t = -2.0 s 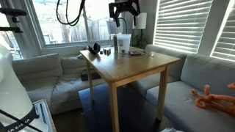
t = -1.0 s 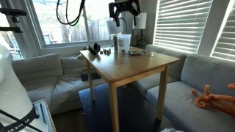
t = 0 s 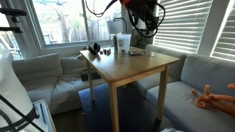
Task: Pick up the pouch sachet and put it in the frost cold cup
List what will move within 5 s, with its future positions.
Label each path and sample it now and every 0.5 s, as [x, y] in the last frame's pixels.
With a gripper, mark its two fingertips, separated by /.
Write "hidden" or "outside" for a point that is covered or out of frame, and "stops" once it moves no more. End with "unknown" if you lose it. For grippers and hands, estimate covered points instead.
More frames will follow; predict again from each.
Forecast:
pouch sachet: [137, 53] [137, 53] [137, 53] [137, 53] [137, 53] [137, 53] [137, 53] [135, 53] [134, 52] [133, 51] [132, 48]
gripper: [147, 35]/[136, 26] [145, 47]/[137, 37] [145, 46]/[138, 36] [144, 53]/[137, 43] [145, 55]/[138, 45] [146, 56]/[141, 48] [143, 55]/[139, 48] [141, 54]/[139, 50] [139, 53]/[139, 53] [137, 52]/[137, 51] [138, 45]/[138, 45]

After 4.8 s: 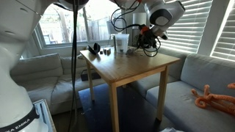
pouch sachet: [132, 51] [132, 45] [132, 40] [131, 35] [129, 31] [127, 30] [126, 29] [125, 30] [124, 35] [124, 43] [130, 46]
frosted plastic cup: [122, 43] [122, 43] [122, 43] [122, 43] [122, 43] [122, 43] [122, 43] [122, 43] [124, 42] [125, 45] [132, 46]
gripper: [137, 49]/[137, 49] [137, 41]/[137, 40] [134, 36]/[134, 36] [134, 27]/[134, 27] [129, 24]/[129, 24] [127, 19]/[127, 19] [124, 21]/[124, 21] [122, 23]/[122, 23] [122, 28]/[122, 28] [122, 36]/[122, 36] [126, 36]/[122, 37]

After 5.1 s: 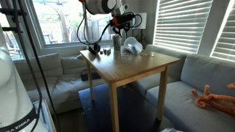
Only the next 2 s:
gripper: [126, 35]/[122, 37] [129, 33]/[118, 35] [126, 34]/[115, 34] [128, 48]/[119, 45] [128, 52]/[119, 48]

